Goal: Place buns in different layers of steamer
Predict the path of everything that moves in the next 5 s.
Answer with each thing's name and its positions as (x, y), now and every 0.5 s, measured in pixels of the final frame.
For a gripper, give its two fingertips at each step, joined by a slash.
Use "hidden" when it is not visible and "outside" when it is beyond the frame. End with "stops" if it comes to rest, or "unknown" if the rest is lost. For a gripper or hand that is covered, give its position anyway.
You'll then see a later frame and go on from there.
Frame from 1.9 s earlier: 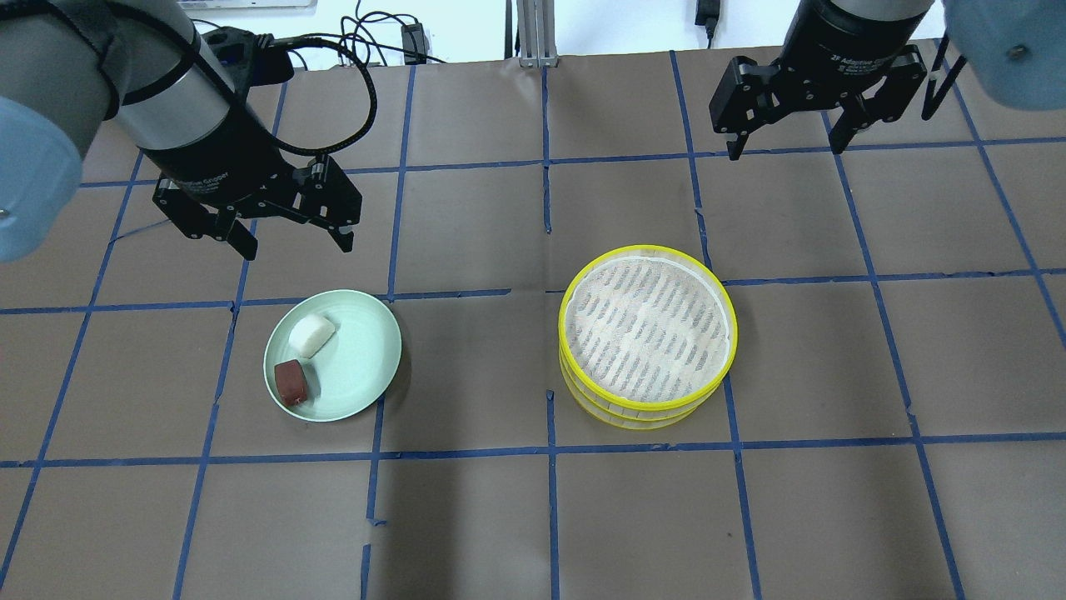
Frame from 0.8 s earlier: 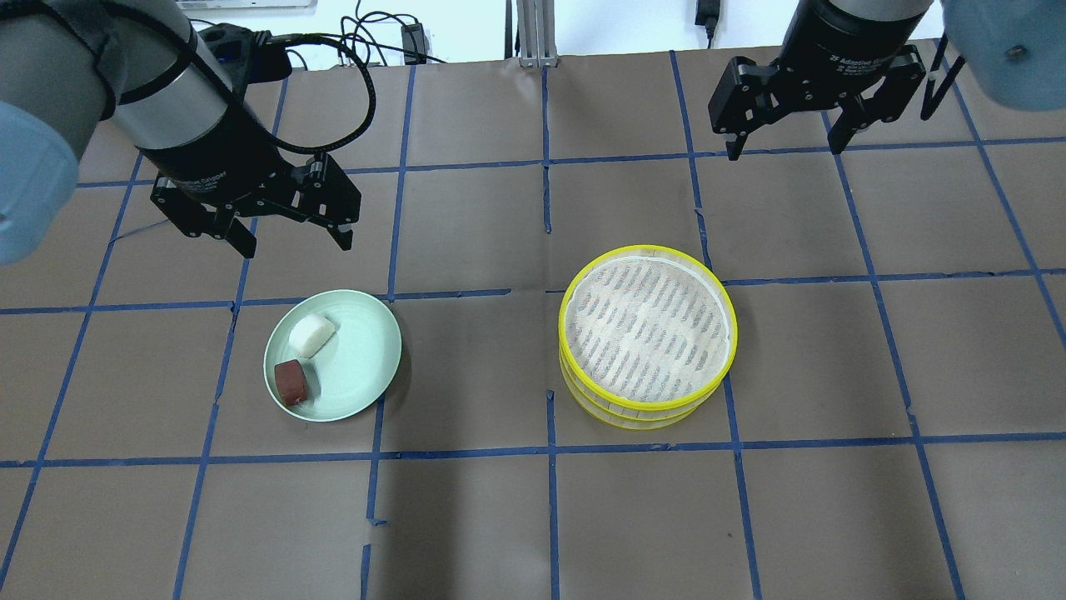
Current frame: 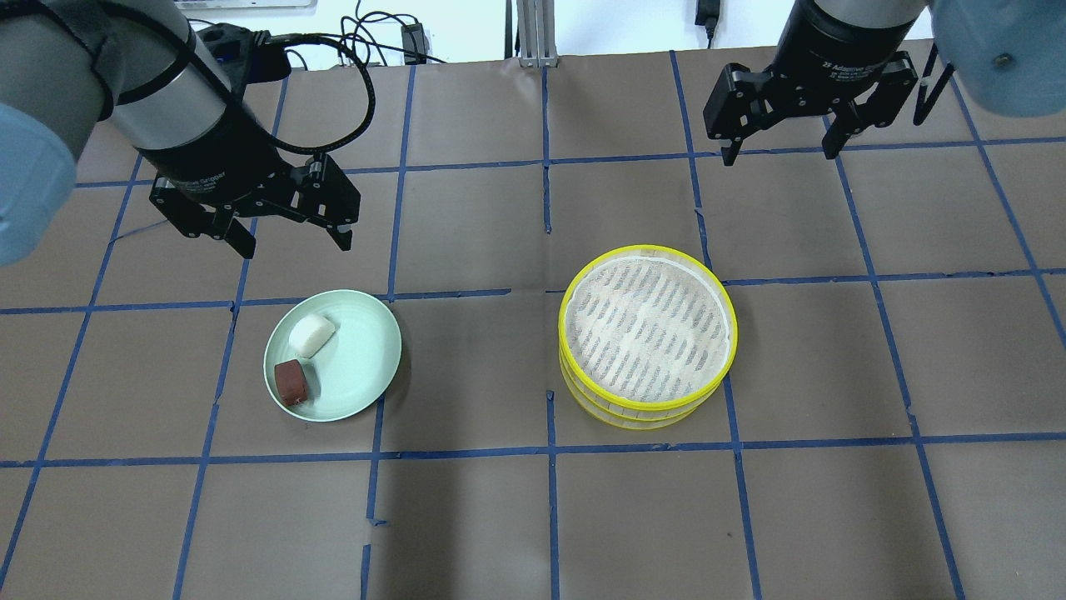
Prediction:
robot's left gripper: (252, 253)/(342, 246) (240, 253)/(332, 247) (230, 237)/(323, 234) (214, 226)/(310, 224) (209, 232)/(305, 231) (213, 236)/(308, 235) (216, 237)/(309, 236) (215, 235)/(309, 234) (216, 236)/(309, 236) (215, 236)/(308, 236) (214, 227)/(308, 229)

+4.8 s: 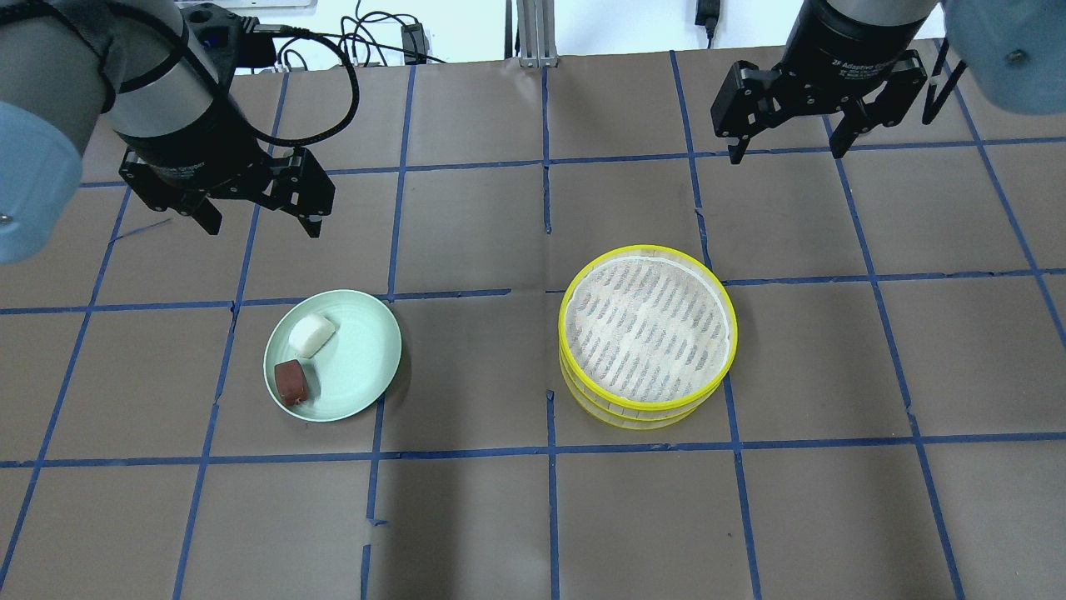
robot's left gripper: (216, 230)/(310, 232) (212, 226)/(306, 228) (211, 228)/(306, 230) (212, 231)/(307, 233) (216, 233)/(309, 235) (212, 238)/(304, 240) (197, 268)/(281, 272) (240, 277)/(306, 286) (265, 312)/(323, 323) (277, 328)/(333, 338) (280, 322)/(333, 332)
robot's right gripper: (737, 154)/(830, 150) (738, 154)/(830, 150) (737, 154)/(830, 150) (737, 154)/(830, 150) (737, 153)/(830, 150) (737, 153)/(830, 149) (737, 153)/(830, 149) (737, 153)/(830, 150) (737, 154)/(830, 150) (726, 165)/(815, 160) (690, 233)/(760, 229)

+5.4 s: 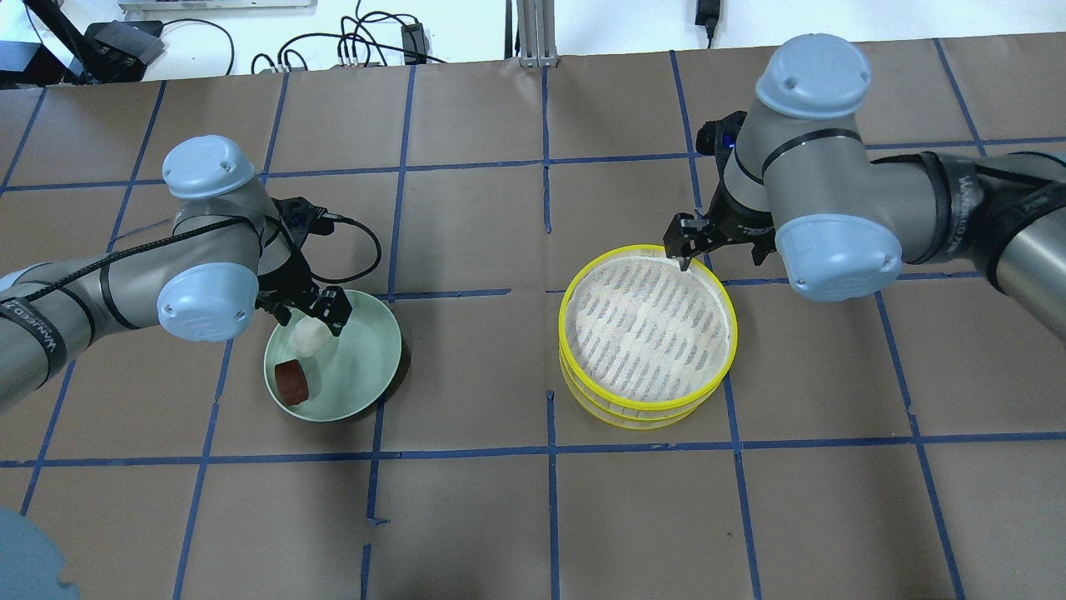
white bun: (311, 333) (310, 335) (311, 320) (287, 282) (256, 238) (316, 232) (472, 236) (543, 249) (613, 298) (636, 289) (638, 288)
yellow-rimmed steamer layer: (648, 332) (648, 332) (647, 315) (679, 289) (719, 260) (836, 240) (882, 242) (890, 244) (911, 245) (916, 245) (843, 237)
yellow-rimmed steamer layer: (641, 348) (641, 348) (635, 337) (630, 332) stops
robot's left gripper: (286, 325)/(334, 334) (293, 331)/(333, 338) (304, 321)/(312, 322) (280, 261)/(287, 263) (240, 226)/(248, 228) (300, 223)/(308, 224) (459, 224)/(466, 223) (570, 250)/(575, 249) (594, 288)/(632, 272) (513, 245)/(581, 235) (331, 230)/(398, 229)
robot's right gripper: (689, 275)/(755, 272) (699, 297)/(760, 294) (721, 304)/(738, 303) (731, 301)/(738, 301) (796, 259)/(803, 259) (928, 234)/(936, 234) (981, 234)/(990, 234) (996, 236)/(1005, 236) (1012, 236)/(1021, 236) (1018, 236)/(1026, 236) (999, 229)/(1007, 229)

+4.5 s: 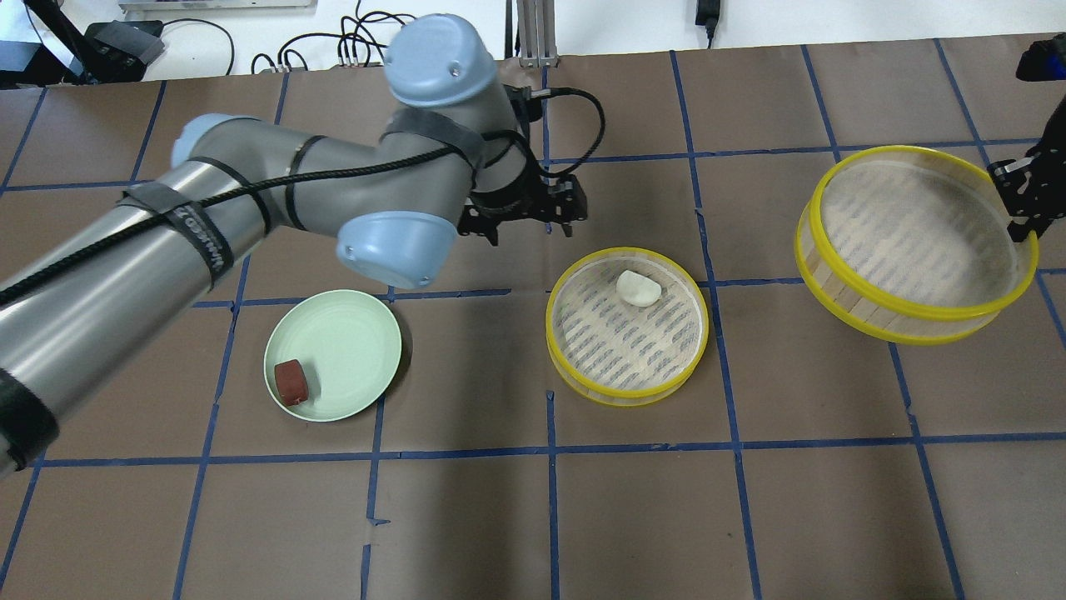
brown bun: (291, 383) (291, 383) (291, 383) (291, 383) (291, 383) (291, 383) (290, 366) (288, 344) (344, 297) (416, 269) (419, 271)
yellow-rimmed steamer layer: (916, 245) (836, 236) (756, 227) (674, 239) (633, 276) (631, 288) (632, 293) (633, 298) stops
robot's left gripper: (497, 240)/(565, 231) (318, 234)/(385, 233) (247, 297)/(314, 283) (228, 351)/(294, 329) (244, 372)/(307, 350) (258, 386)/(315, 366) (283, 388)/(298, 383) (283, 353)/(289, 351) (340, 280)/(345, 278) (410, 264)/(416, 262) (407, 268)/(412, 266)
robot's right gripper: (1018, 236)/(1026, 236) (991, 227)/(1000, 227) (853, 208)/(861, 207) (763, 215)/(770, 214) (715, 258)/(721, 257) (713, 270)/(720, 270) (714, 274)/(720, 273) (714, 279)/(721, 278) (713, 282)/(719, 281) stops

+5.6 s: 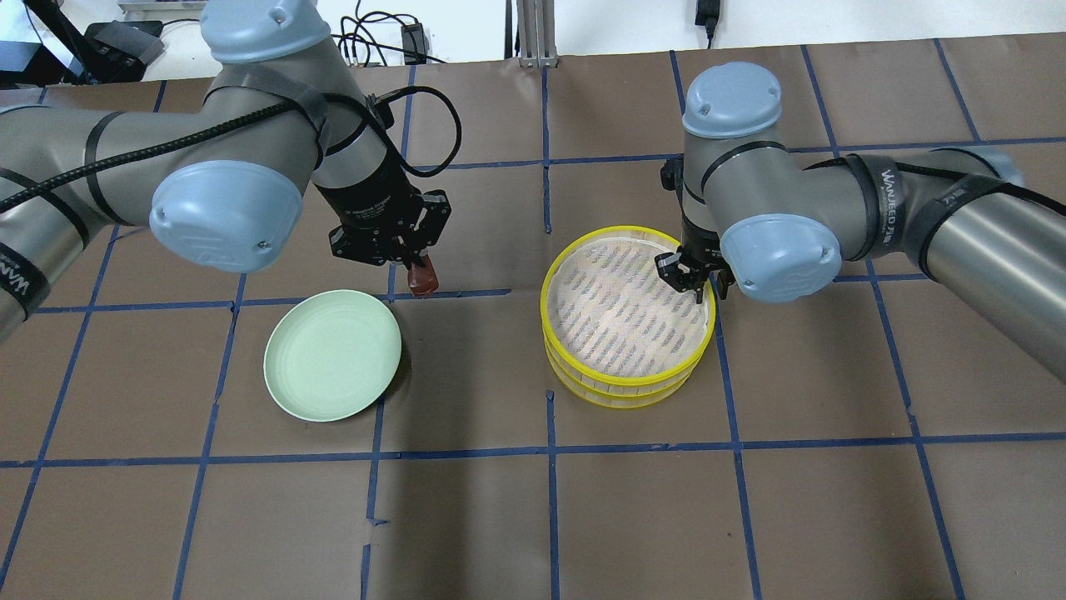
brown bun: (421, 275) (452, 257) (535, 252) (559, 272) (611, 277) (654, 268) stops
robot's left gripper: (412, 270)/(418, 268) (445, 252)/(450, 250) (524, 244)/(529, 240) (571, 270)/(601, 248) (551, 274)/(614, 234) (527, 259)/(594, 228) (385, 196)/(457, 197) (244, 217)/(326, 214) (207, 231)/(294, 230) (197, 243)/(286, 243) (199, 243)/(288, 243)
robot's right gripper: (706, 292)/(718, 290) (700, 244)/(770, 239) (735, 148)/(823, 150) (746, 147)/(838, 148) (749, 150)/(841, 151) (748, 152)/(840, 153) (747, 157)/(840, 158) (709, 170)/(802, 171) (719, 177)/(811, 173) stops

